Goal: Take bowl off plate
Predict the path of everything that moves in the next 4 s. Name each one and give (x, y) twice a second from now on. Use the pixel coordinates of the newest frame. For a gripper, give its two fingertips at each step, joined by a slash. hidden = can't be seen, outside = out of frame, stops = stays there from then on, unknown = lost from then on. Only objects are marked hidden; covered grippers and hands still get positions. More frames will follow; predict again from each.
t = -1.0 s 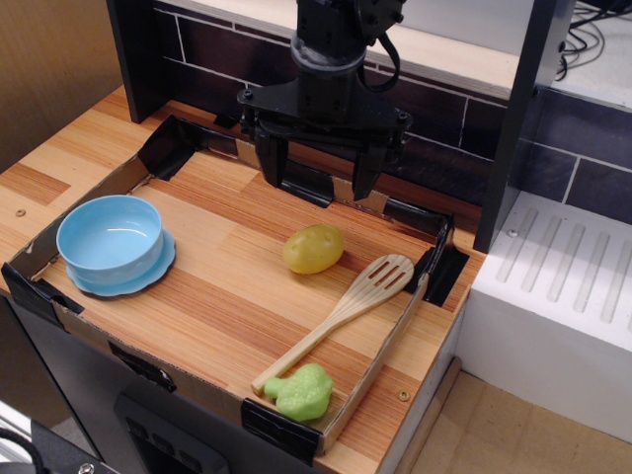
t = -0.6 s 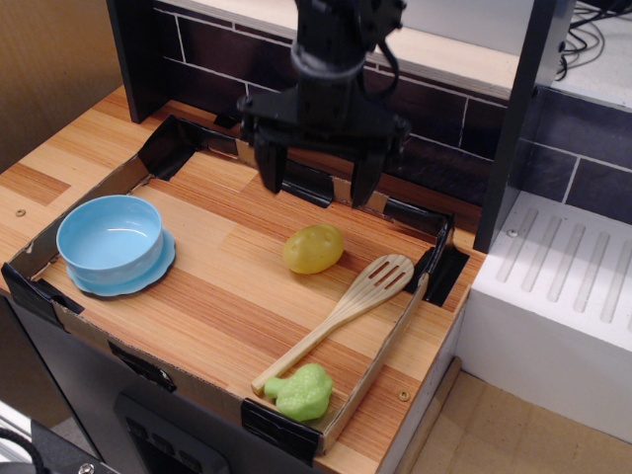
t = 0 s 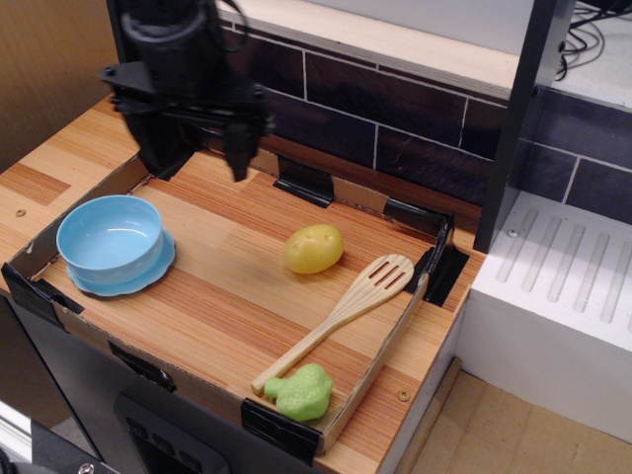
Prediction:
light blue bowl: (111, 240) (111, 240) (111, 240) (119, 244) (90, 211) (136, 248) (182, 285) (203, 301) (204, 302)
black robot gripper: (156, 168)/(240, 181) (121, 221)/(195, 238) (132, 257)/(204, 276) (145, 261)/(181, 276) (125, 224)/(151, 236) (169, 261)/(196, 272) (213, 297)/(242, 308) (224, 312)/(277, 322) (197, 262)/(286, 276)

